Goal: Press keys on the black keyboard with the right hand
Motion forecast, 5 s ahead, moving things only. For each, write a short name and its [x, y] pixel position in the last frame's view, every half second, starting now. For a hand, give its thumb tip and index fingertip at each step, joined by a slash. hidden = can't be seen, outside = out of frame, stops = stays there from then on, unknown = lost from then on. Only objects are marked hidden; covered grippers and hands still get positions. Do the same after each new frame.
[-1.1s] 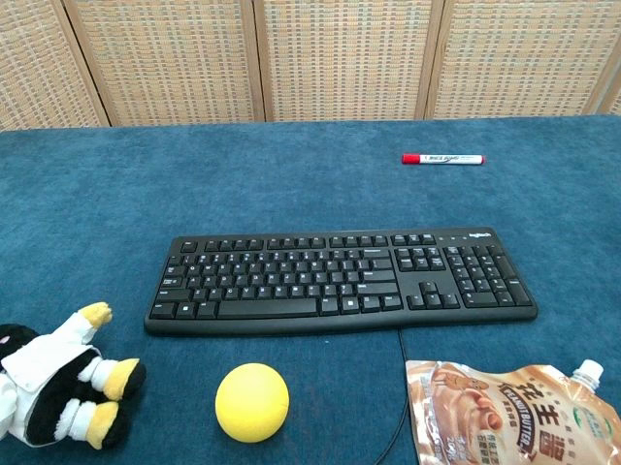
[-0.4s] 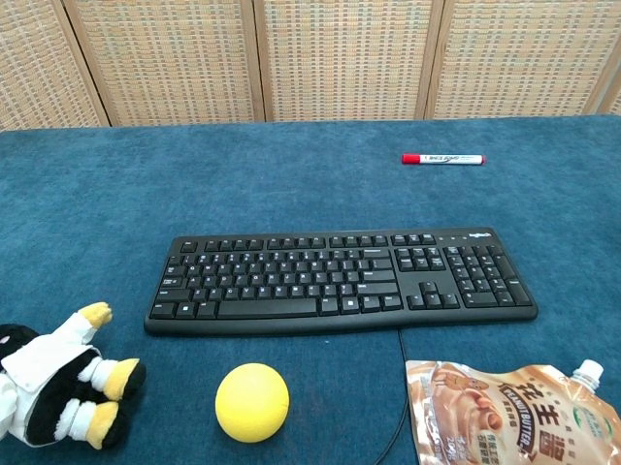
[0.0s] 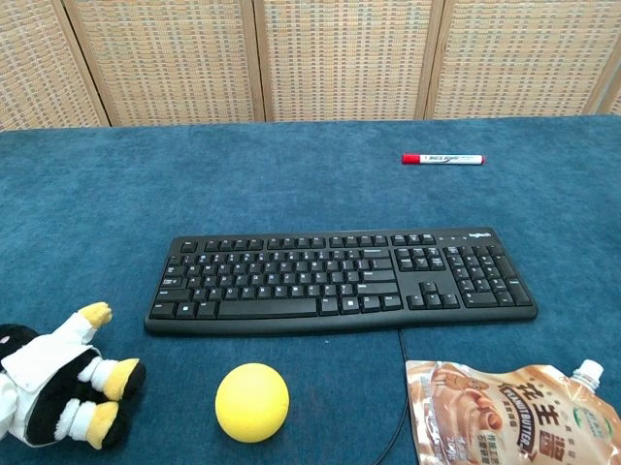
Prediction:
right robot hand: outside outside [619, 136]/[579, 63] [536, 171]/[479, 110] [479, 219]/[420, 166] [451, 247]/[397, 197] [442, 258]/[391, 211] [433, 265]/[384, 221] [422, 271]/[375, 230] [416, 276]/[370, 239] [410, 279]/[365, 243]

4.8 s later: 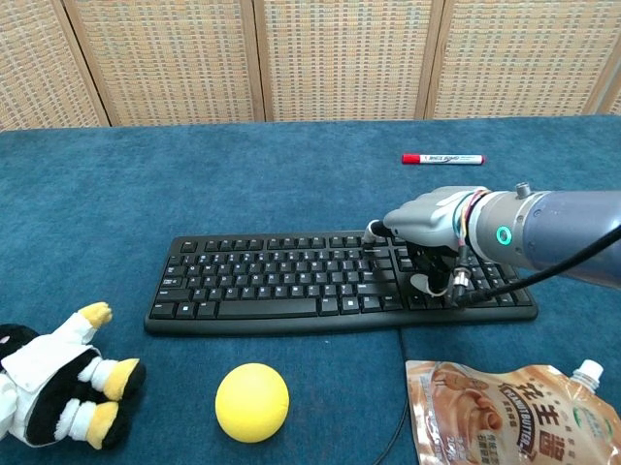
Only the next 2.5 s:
right robot hand: [412, 279]/[367, 244] [408, 280]/[363, 241] [410, 264]/[365, 228] [431, 215]/[380, 172] [561, 189]/[506, 89] outside

